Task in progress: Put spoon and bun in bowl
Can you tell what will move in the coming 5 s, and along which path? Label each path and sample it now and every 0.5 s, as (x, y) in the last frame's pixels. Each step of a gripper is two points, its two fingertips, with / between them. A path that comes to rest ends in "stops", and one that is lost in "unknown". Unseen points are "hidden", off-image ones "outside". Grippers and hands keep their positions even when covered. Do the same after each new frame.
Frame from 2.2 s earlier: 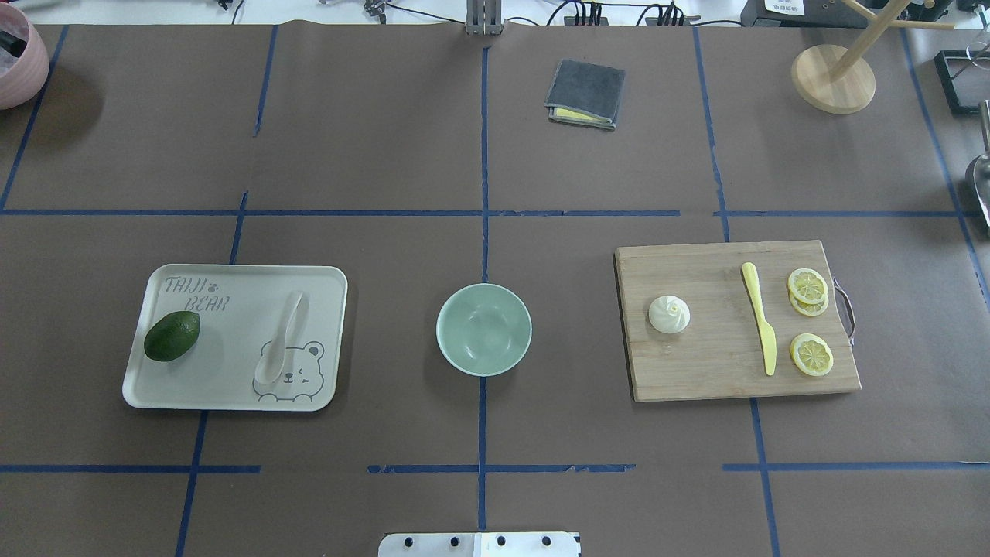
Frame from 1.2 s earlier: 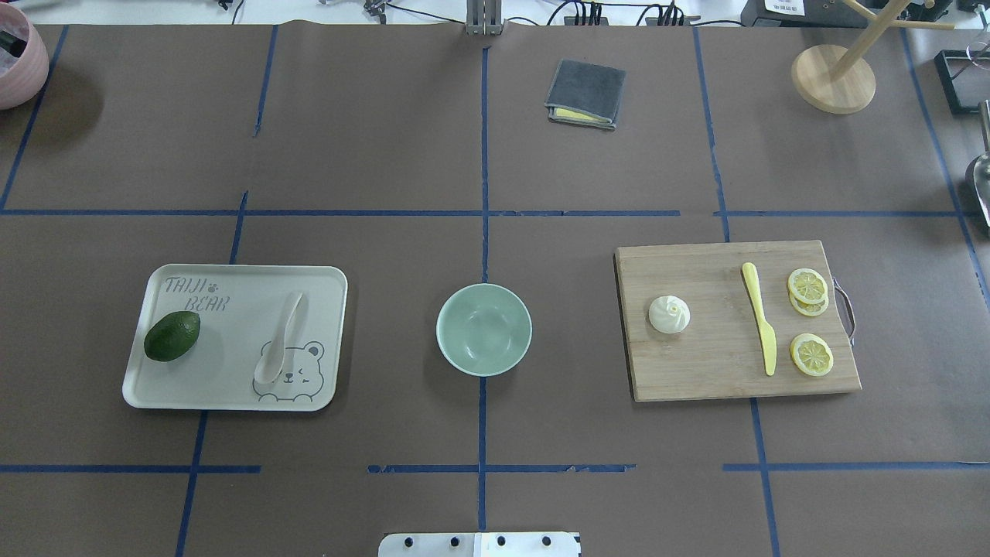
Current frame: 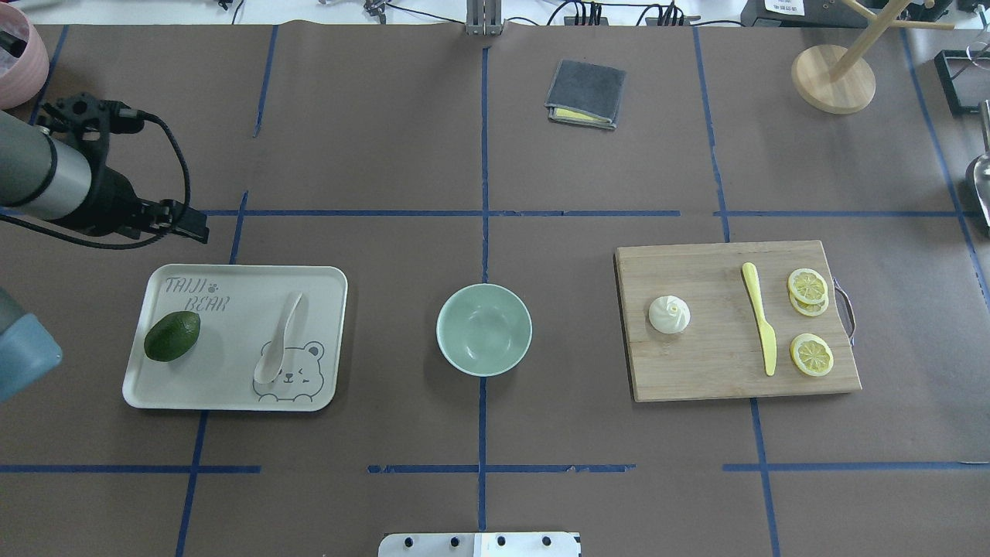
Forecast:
white ceramic spoon: (278, 344) (278, 344) (278, 344) (278, 344) (279, 344) (279, 344) (280, 344) (317, 329) (368, 309) (393, 300) (399, 297)
robot's left gripper: (165, 245)/(227, 249) (232, 284)/(291, 285) (251, 300)/(304, 302) (257, 311)/(307, 314) (263, 320)/(307, 323) (278, 323)/(294, 324) (282, 319)/(292, 320) (301, 301)/(311, 301) (363, 274)/(373, 272) (385, 266)/(395, 263) (387, 266)/(398, 262)
robot's right gripper: outside (980, 173)/outside (905, 188)/(961, 198) (863, 208)/(920, 215) (843, 214)/(899, 219) (825, 217)/(881, 222) (782, 223)/(839, 227) (722, 247)/(779, 250) (666, 285)/(723, 286) (653, 316)/(707, 315) (654, 320)/(691, 319)

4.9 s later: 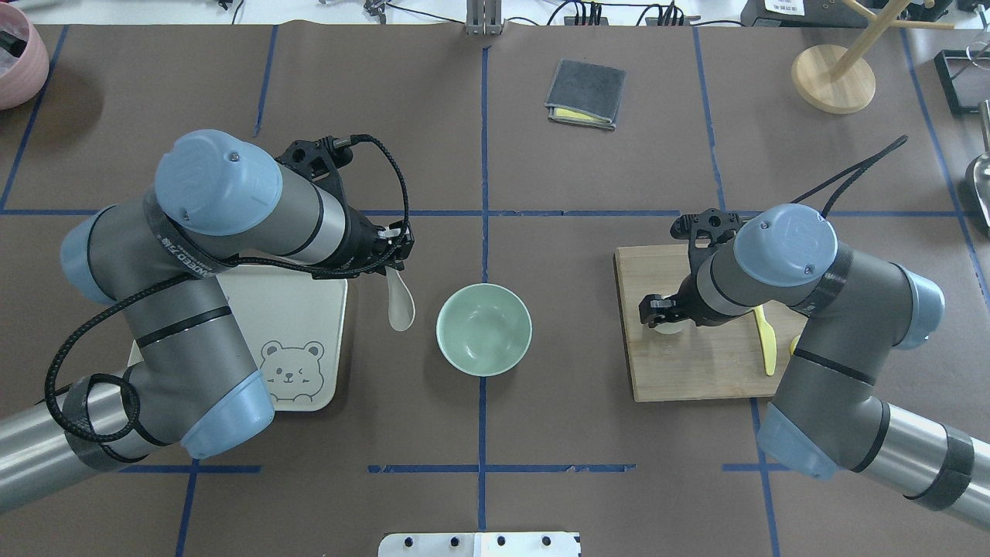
white ceramic spoon: (399, 297) (399, 297) (431, 293) (466, 289) (479, 308) (483, 317) stops
white steamed bun: (668, 314) (668, 316) (668, 306) (668, 295) (657, 289) (632, 289) (551, 315) (491, 327) (467, 326) (461, 329) (463, 339)
robot's left gripper: (388, 266)/(398, 262) (390, 265)/(400, 261) (418, 256)/(428, 251) (453, 265)/(462, 261) (463, 280)/(475, 275) (432, 271)/(480, 251) (334, 210)/(398, 198) (237, 153)/(307, 152) (194, 136)/(266, 139) (182, 136)/(254, 141) (178, 136)/(249, 142)
robot's right gripper: (653, 320)/(695, 319) (661, 316)/(672, 316) (665, 303)/(675, 303) (659, 297)/(668, 297) (650, 291)/(658, 291) (625, 288)/(634, 288) (548, 318)/(557, 319) (488, 328)/(497, 329) (460, 323)/(508, 329) (452, 320)/(514, 328) (456, 314)/(518, 322)

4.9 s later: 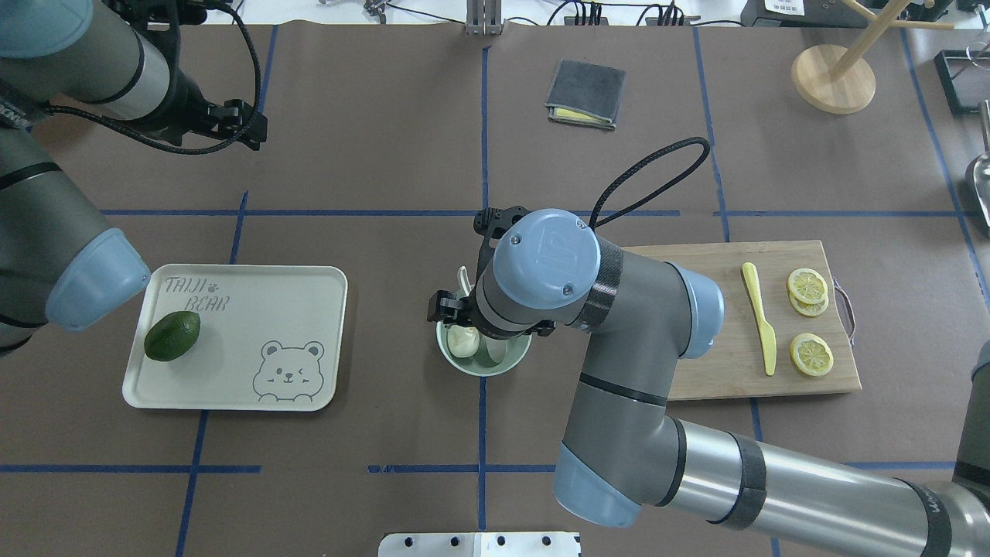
robot's left gripper: (180, 137)/(252, 143) (121, 116)/(194, 128) outside/(6, 102) outside outside outside stops
robot's right gripper: (453, 318)/(516, 326) (505, 286)/(567, 293) (617, 232)/(682, 230) (768, 190)/(831, 178) (918, 173)/(976, 156) outside outside outside outside stops

